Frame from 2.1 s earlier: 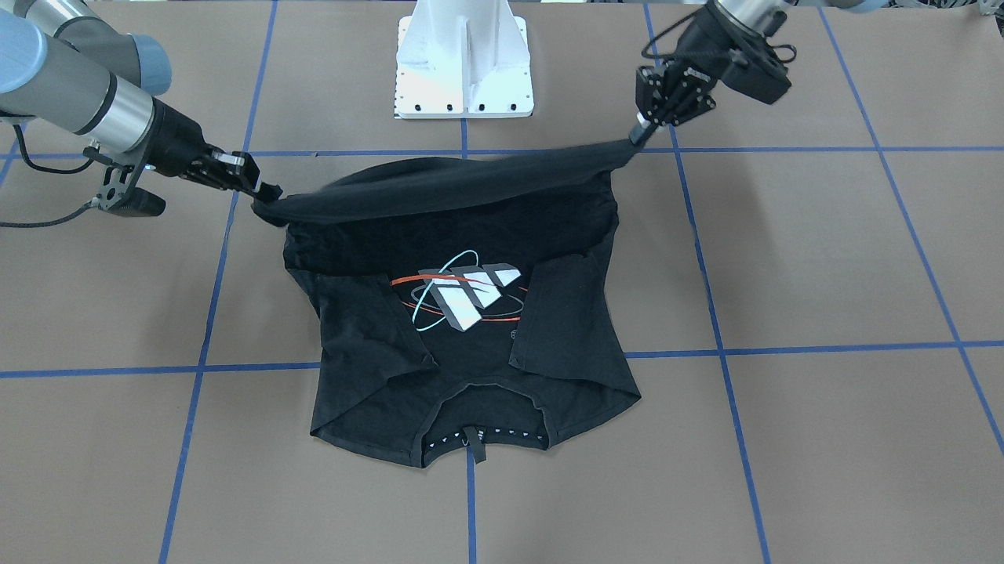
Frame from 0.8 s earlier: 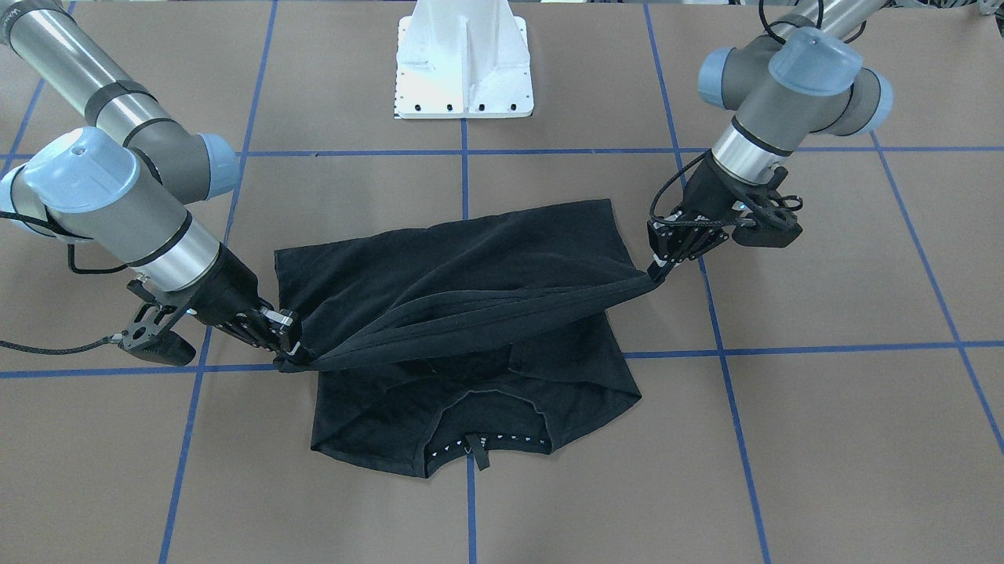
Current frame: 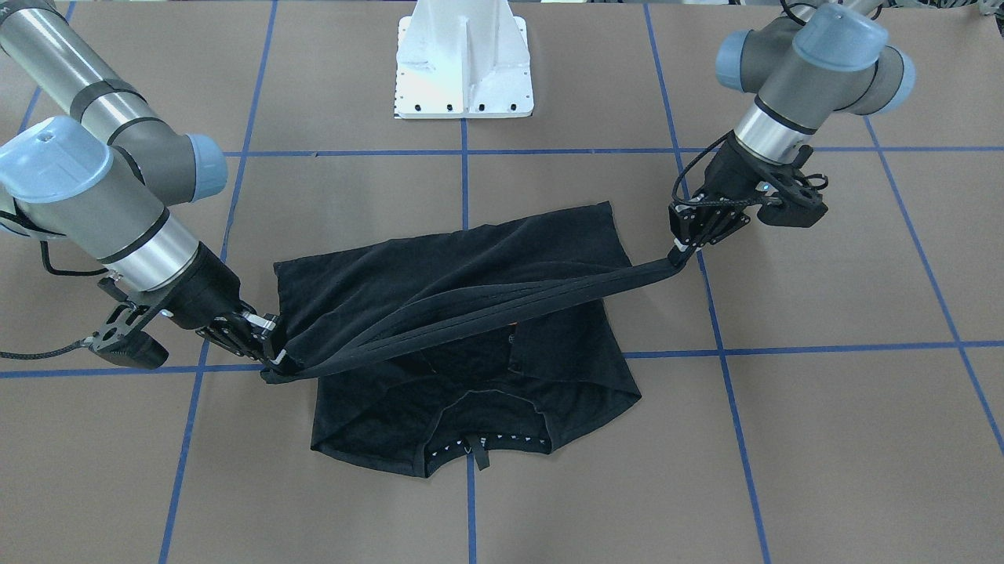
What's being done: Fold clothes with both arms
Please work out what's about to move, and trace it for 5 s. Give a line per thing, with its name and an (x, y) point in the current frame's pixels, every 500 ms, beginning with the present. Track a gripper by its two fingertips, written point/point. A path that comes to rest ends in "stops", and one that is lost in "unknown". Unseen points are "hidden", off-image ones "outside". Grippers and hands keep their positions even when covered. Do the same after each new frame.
black T-shirt: (463, 335) (462, 338) (462, 341) (463, 344) (465, 348) (466, 349) (467, 349) (466, 352) (464, 358) stops
robot's left gripper: (674, 262)/(674, 262) (667, 286)/(667, 286) (667, 306)/(667, 306) (680, 338)/(680, 338) (687, 363)/(687, 363) (697, 377)/(697, 377) (687, 381)/(687, 381) (682, 379)/(679, 380) (702, 362)/(659, 375) (693, 340)/(646, 349) (692, 331)/(645, 338)
robot's right gripper: (290, 371)/(288, 371) (294, 396)/(292, 396) (297, 411)/(296, 410) (297, 419)/(295, 419) (295, 432)/(293, 432) (293, 442)/(291, 441) (302, 440)/(300, 440) (309, 436)/(305, 435) (313, 425)/(275, 421) (280, 364)/(233, 361) (305, 317)/(260, 316)

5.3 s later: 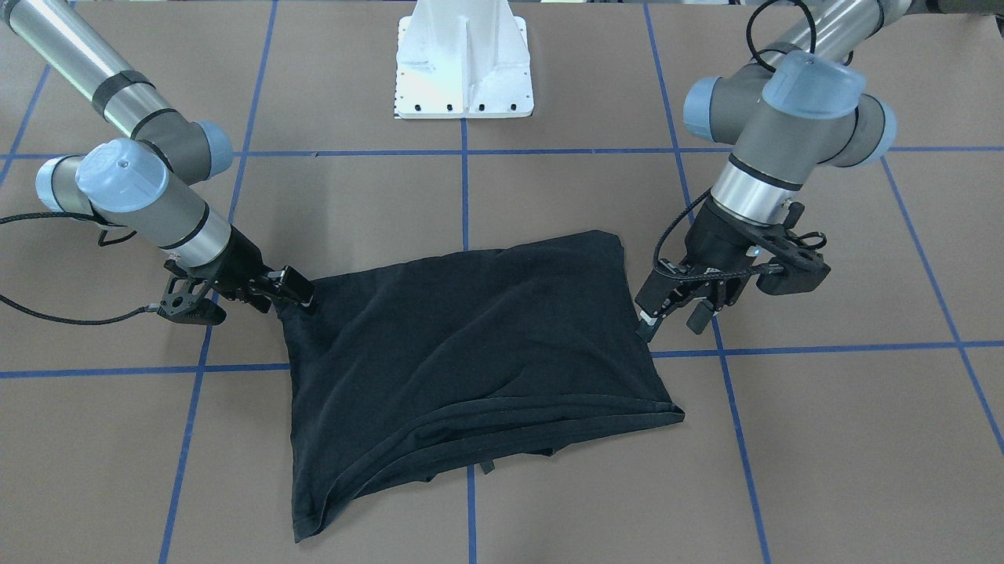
black T-shirt: (463, 360) (460, 359) (454, 343) (440, 294) (427, 245) stops
robot's left gripper: (692, 331)/(644, 337) (692, 331)/(645, 338) (694, 331)/(646, 339) (697, 329)/(650, 336) (691, 320)/(646, 327) (661, 292)/(615, 293) (617, 251)/(572, 249) (615, 256)/(573, 259) (615, 273)/(575, 279) (606, 272)/(570, 277) (588, 269)/(572, 271)
robot's right gripper: (314, 310)/(270, 309) (304, 310)/(291, 309) (292, 269)/(291, 269) (298, 151)/(297, 152) (359, 89)/(357, 90) (397, 94)/(368, 99) (389, 170)/(351, 178) (381, 192)/(343, 202) (380, 196)/(342, 206) stops

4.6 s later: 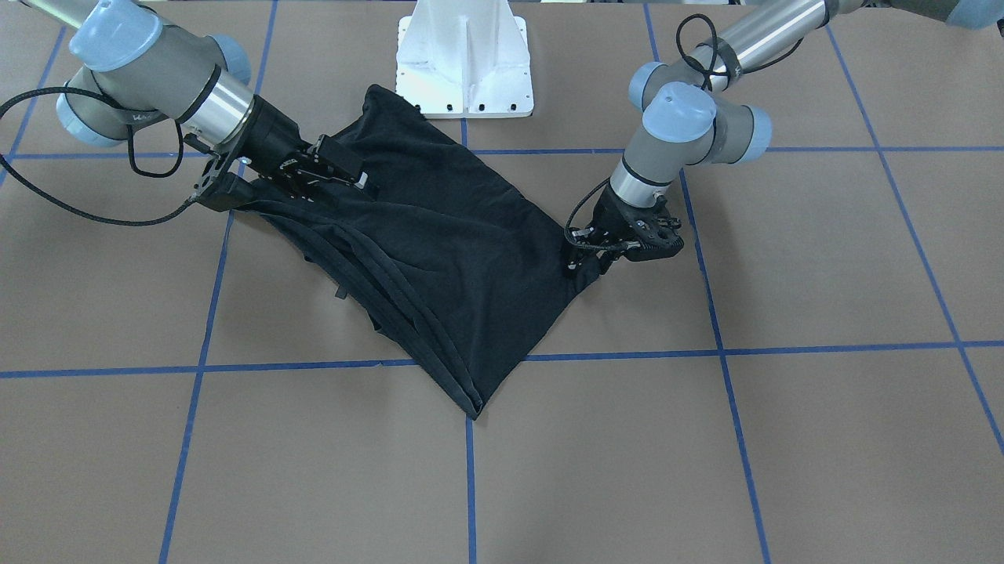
black T-shirt: (425, 240) (425, 240) (435, 249) (469, 279) (484, 310) (487, 337) (491, 343) (495, 348) stops
robot's left gripper: (600, 271)/(567, 275) (585, 266)/(574, 267) (596, 271)/(595, 271) (635, 336)/(634, 337) (621, 410)/(620, 410) (612, 460)/(611, 460) (615, 475)/(614, 476) (636, 475)/(604, 486) (678, 463)/(625, 473) (685, 405)/(634, 404) (683, 384)/(632, 379)
robot's right gripper: (376, 197)/(338, 207) (374, 197)/(336, 207) (372, 198)/(335, 209) (371, 200)/(334, 210) (369, 201)/(332, 211) (364, 203)/(328, 212) (362, 207)/(326, 216) (359, 214)/(322, 222) (359, 230)/(316, 242) (384, 237)/(333, 253) (410, 253)/(361, 273)

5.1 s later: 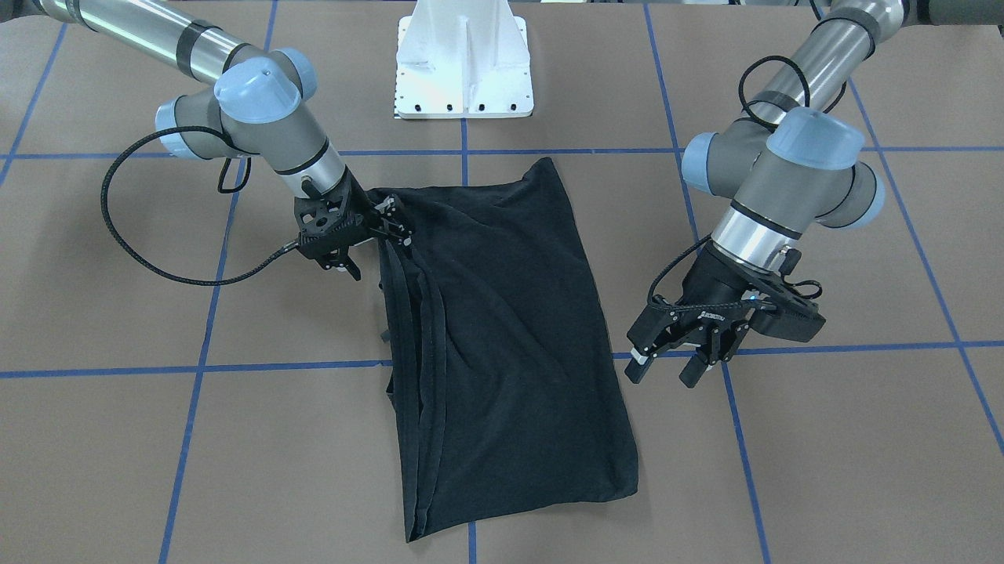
black T-shirt: (499, 349) (499, 349) (499, 349) (499, 349) (499, 349) (499, 349) (499, 349) (492, 346) (478, 341) (467, 337) (467, 337)
robot's right gripper: (409, 256)/(361, 276) (397, 264)/(373, 275) (403, 252)/(386, 261) (401, 246)/(387, 253) (394, 248)/(389, 251) (396, 246)/(388, 250) (390, 248)/(389, 248) (378, 247)/(377, 247) (350, 236)/(349, 236) (355, 232)/(334, 242) (383, 230)/(335, 251)

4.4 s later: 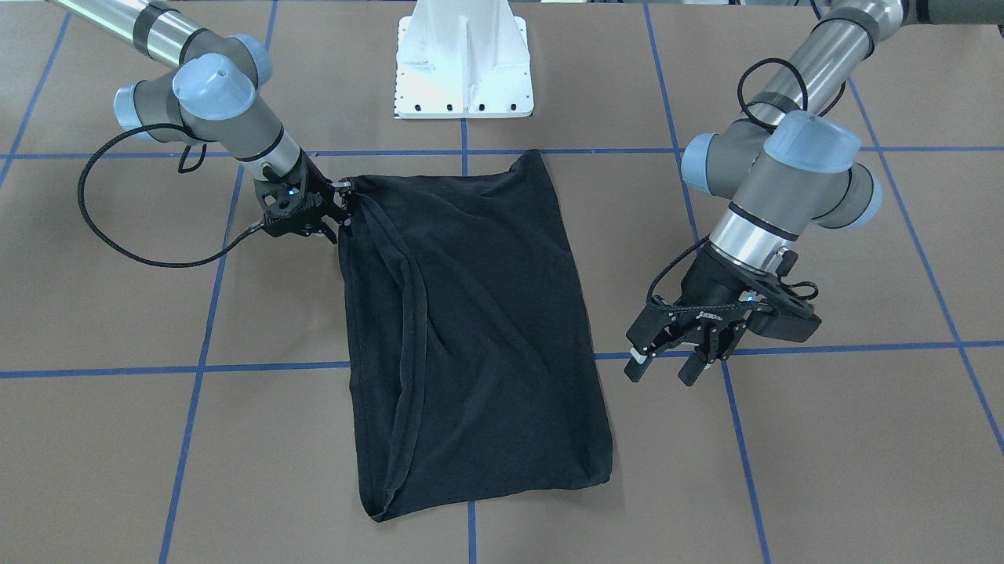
robot's right gripper: (351, 234)/(337, 240) (375, 229)/(331, 249) (410, 255)/(356, 274) (432, 305)/(386, 318) (439, 327)/(397, 340) (428, 322)/(386, 335) (414, 308)/(371, 319) (424, 305)/(377, 318) (431, 307)/(384, 321) (429, 308)/(382, 322) (423, 309)/(377, 323)

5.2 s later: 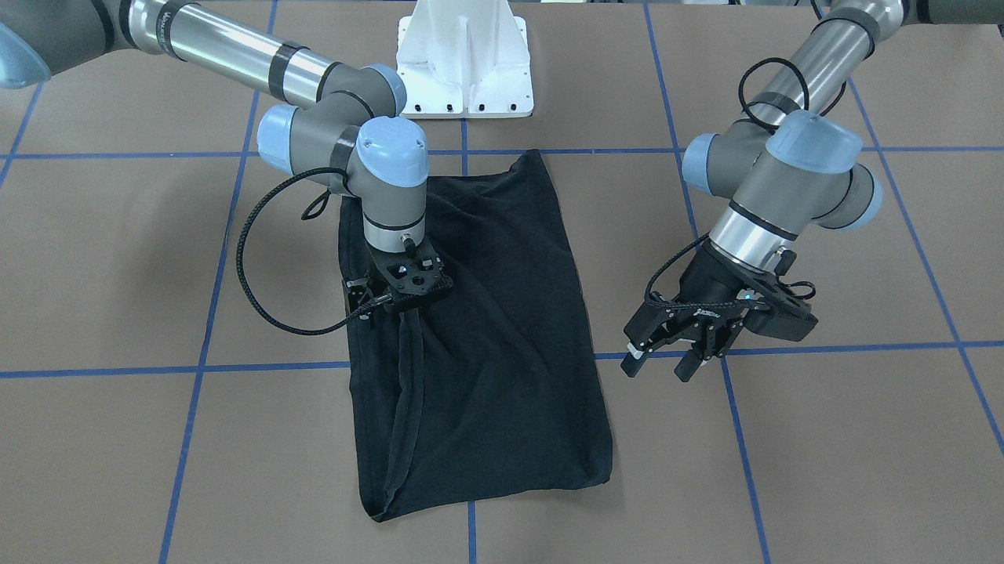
robot's right gripper: (419, 310)/(373, 324) (402, 310)/(364, 322) (399, 312)/(373, 320) (390, 316)/(388, 317) (383, 319)/(382, 319) (353, 316)/(352, 316) (350, 316)/(343, 318) (375, 304)/(332, 317) (380, 269)/(326, 287) (381, 255)/(330, 273) (365, 253)/(314, 270)

